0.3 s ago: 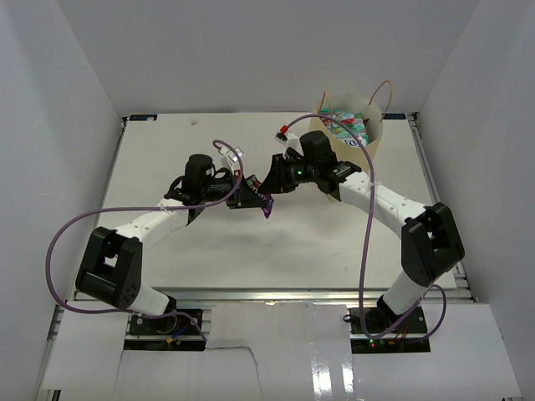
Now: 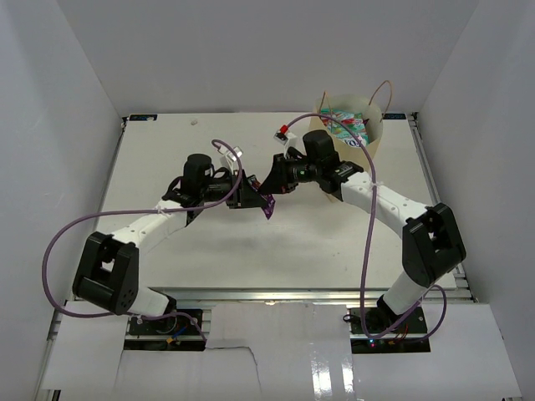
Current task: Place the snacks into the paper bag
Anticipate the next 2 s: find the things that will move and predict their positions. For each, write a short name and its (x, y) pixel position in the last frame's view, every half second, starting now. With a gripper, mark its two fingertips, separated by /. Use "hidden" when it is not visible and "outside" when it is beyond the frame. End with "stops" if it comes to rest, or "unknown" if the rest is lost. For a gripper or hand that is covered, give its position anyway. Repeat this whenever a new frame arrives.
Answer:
purple candy packet: (261, 196) (300, 138) (338, 84) (351, 109) (345, 131)
robot's left gripper: (264, 203)/(268, 203) (256, 192)/(267, 197) (247, 188)/(263, 193) (238, 187)/(257, 190) (228, 182)/(249, 182)
robot's right gripper: (258, 191)/(259, 190) (265, 174)/(265, 174) (347, 74)/(348, 73) (352, 105)/(354, 104) (353, 119)/(380, 110)

